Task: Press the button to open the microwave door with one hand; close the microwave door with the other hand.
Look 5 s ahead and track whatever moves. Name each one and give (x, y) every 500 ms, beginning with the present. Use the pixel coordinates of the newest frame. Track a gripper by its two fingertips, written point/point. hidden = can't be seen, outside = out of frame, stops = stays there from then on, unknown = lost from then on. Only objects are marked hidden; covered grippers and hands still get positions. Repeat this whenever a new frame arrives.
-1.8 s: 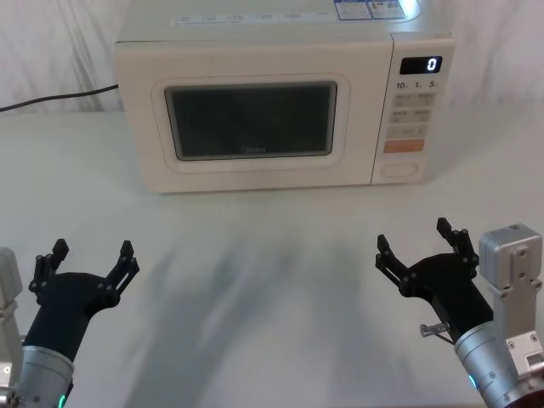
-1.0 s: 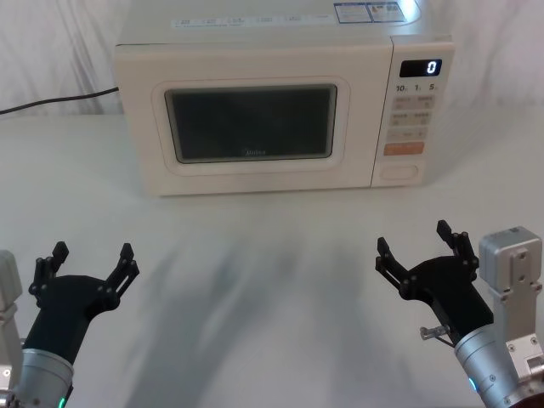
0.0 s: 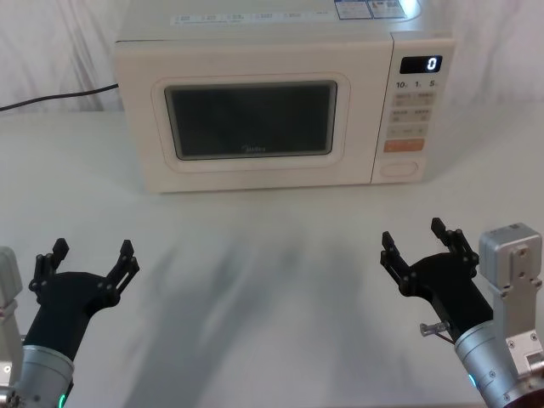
right gripper: (386, 234)/(436, 220) (397, 233)/(428, 224) (409, 231)/(420, 229) (411, 224)/(418, 222) (419, 201)/(425, 200) (414, 185)/(420, 184) (411, 175)/(417, 174) (408, 169)/(414, 169) (406, 167)/(412, 167) (404, 164)/(410, 164) (402, 164)/(408, 163)

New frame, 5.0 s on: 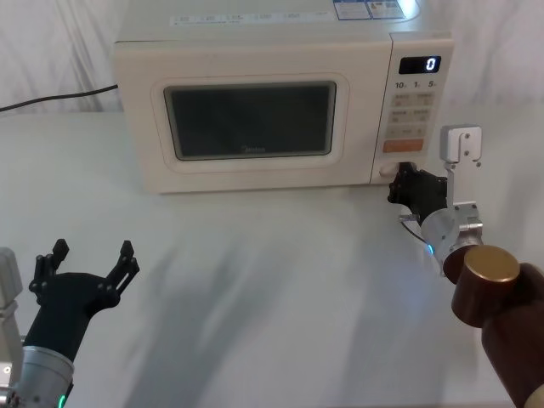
microwave door: (254, 116) (255, 118) (247, 150) (218, 185) (201, 195) stops
right gripper: (402, 164)/(408, 163) (401, 166)/(407, 165) (402, 166)/(408, 165) (404, 167)/(410, 166) (404, 174)/(410, 173) (402, 184)/(408, 183) (412, 189)/(418, 188) (432, 190)/(439, 190) (445, 188)/(451, 188) (441, 190)/(451, 190) (428, 189)/(463, 189)

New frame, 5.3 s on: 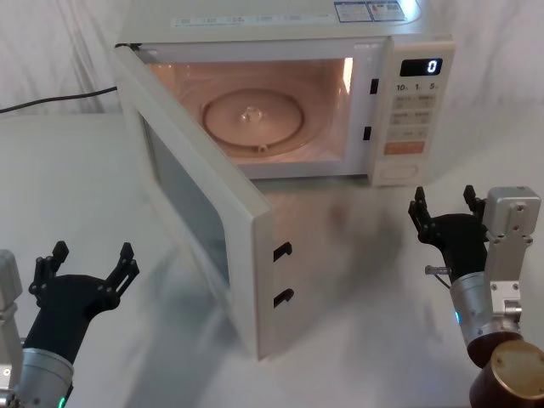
left gripper: (62, 244)/(127, 245) (64, 242)/(125, 243) (65, 241)/(124, 242) (76, 241)/(113, 242) (86, 243)/(101, 244) (91, 236)/(98, 237) (96, 215)/(104, 216) (106, 194)/(114, 195) (124, 174)/(131, 175) (141, 154)/(149, 155) (165, 139)/(173, 141)

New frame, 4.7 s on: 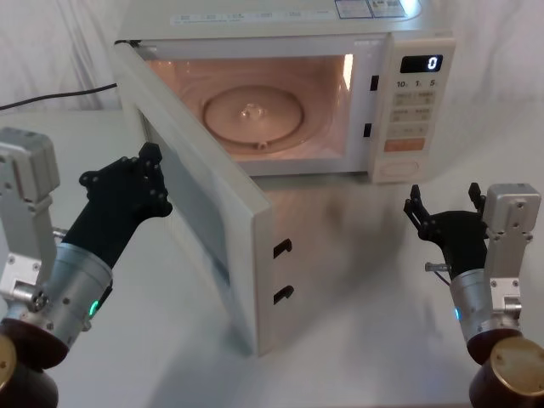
microwave door: (198, 196) (214, 188) (233, 174) (249, 155) (255, 144) (257, 136) (256, 127) (256, 119) (259, 115) (259, 113) (252, 112)
left gripper: (148, 145)/(156, 147) (176, 135)/(184, 137) (203, 119)/(210, 120) (228, 105)/(235, 107) (249, 99)/(256, 101) (269, 92)/(276, 94) (276, 79)/(282, 81) (269, 71)/(276, 72) (275, 65)/(281, 66) (278, 64)/(284, 65) (280, 63)/(286, 65)

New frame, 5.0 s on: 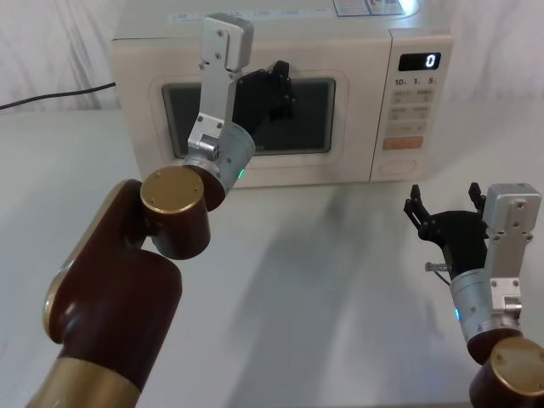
left gripper: (280, 63)/(286, 65) (246, 94)/(253, 95) (206, 126)/(213, 128) (160, 160)/(167, 161) (135, 179)/(142, 179) (143, 182)/(150, 182) (143, 187)/(149, 187) (142, 188)/(149, 188) (142, 188)/(149, 188) (142, 188)/(151, 188) (139, 188)/(154, 188)

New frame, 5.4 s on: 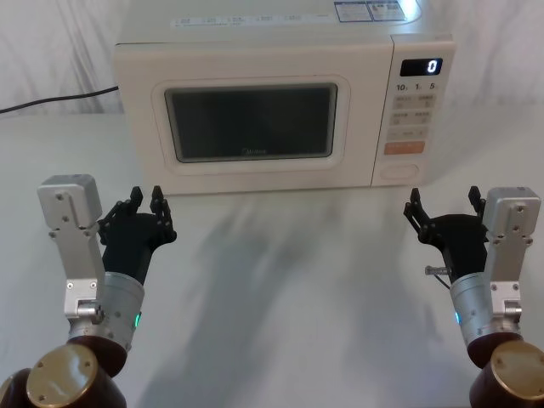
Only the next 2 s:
left gripper: (137, 189)/(157, 188) (128, 188)/(167, 186) (118, 186)/(176, 185) stops

